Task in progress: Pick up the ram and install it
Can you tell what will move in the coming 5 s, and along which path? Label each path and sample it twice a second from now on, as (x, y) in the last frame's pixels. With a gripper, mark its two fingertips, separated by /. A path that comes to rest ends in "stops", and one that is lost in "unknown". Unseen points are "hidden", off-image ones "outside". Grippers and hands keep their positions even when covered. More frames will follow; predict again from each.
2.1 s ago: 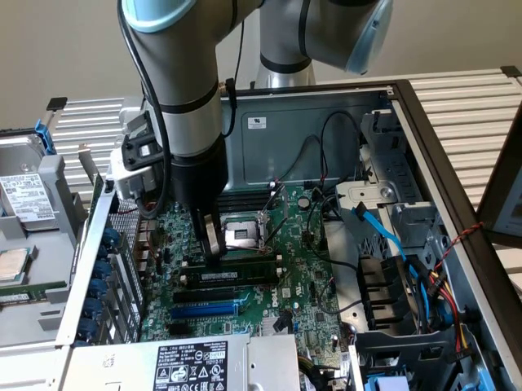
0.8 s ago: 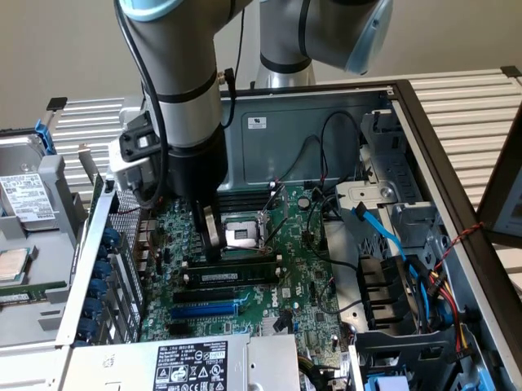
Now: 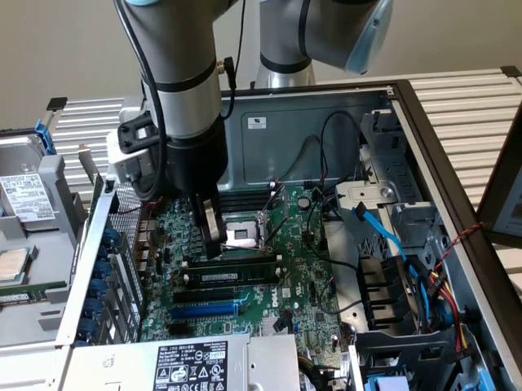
black robot gripper: (214, 258)/(212, 255) (219, 257)/(217, 254) (226, 257)/(224, 253) (230, 257)/(228, 253) (232, 256)/(230, 253) stops

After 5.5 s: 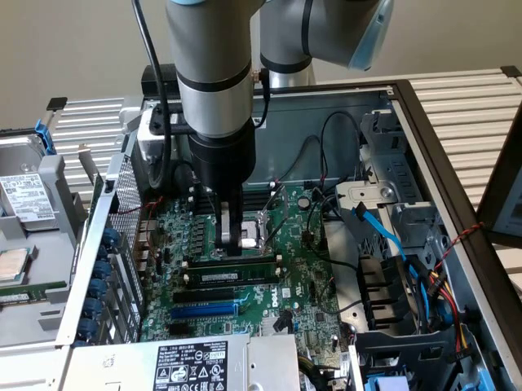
black robot gripper: (234, 256)/(233, 253) (234, 256)/(235, 253) (235, 257)/(236, 253) (235, 257)/(237, 254) (236, 258)/(238, 254) (236, 258)/(239, 255) (237, 258)/(240, 256) (237, 259)/(240, 256) stops

